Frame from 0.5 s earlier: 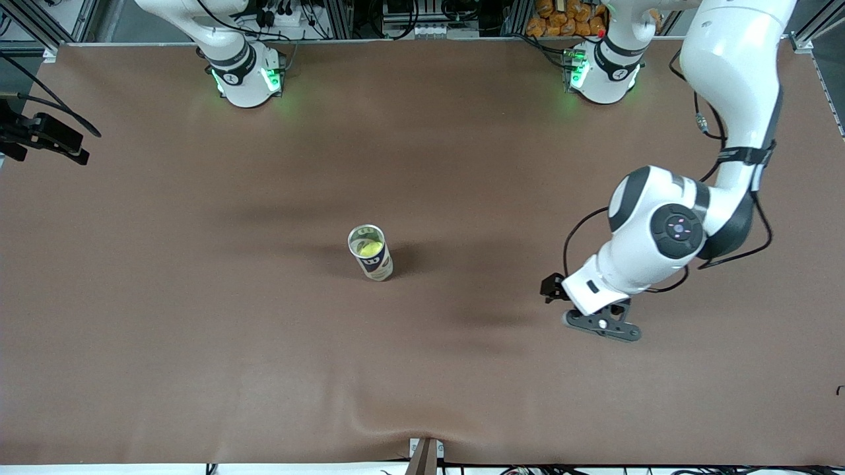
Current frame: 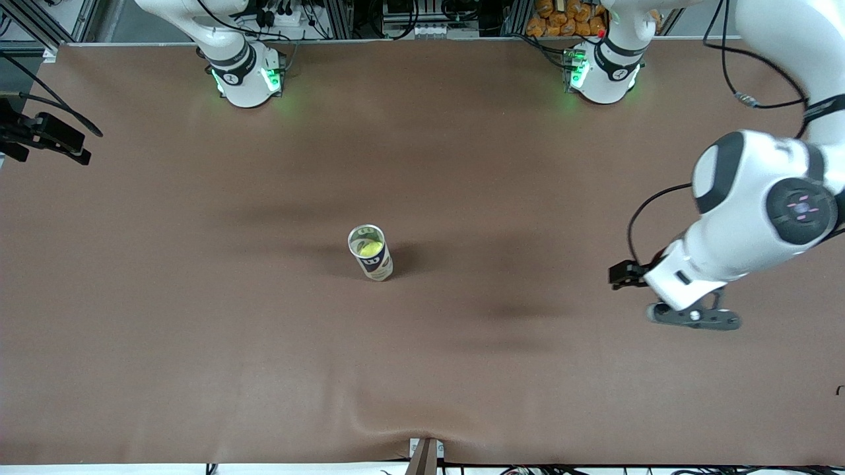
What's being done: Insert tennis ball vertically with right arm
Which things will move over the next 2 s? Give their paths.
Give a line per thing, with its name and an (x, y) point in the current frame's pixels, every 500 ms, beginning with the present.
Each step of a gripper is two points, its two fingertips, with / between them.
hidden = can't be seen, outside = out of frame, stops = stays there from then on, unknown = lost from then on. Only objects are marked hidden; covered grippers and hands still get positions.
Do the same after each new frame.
robot's left gripper: (616, 287)/(664, 292) (692, 264)/(746, 263) (735, 197)/(790, 192) (712, 162)/(766, 159) (710, 159)/(765, 156)

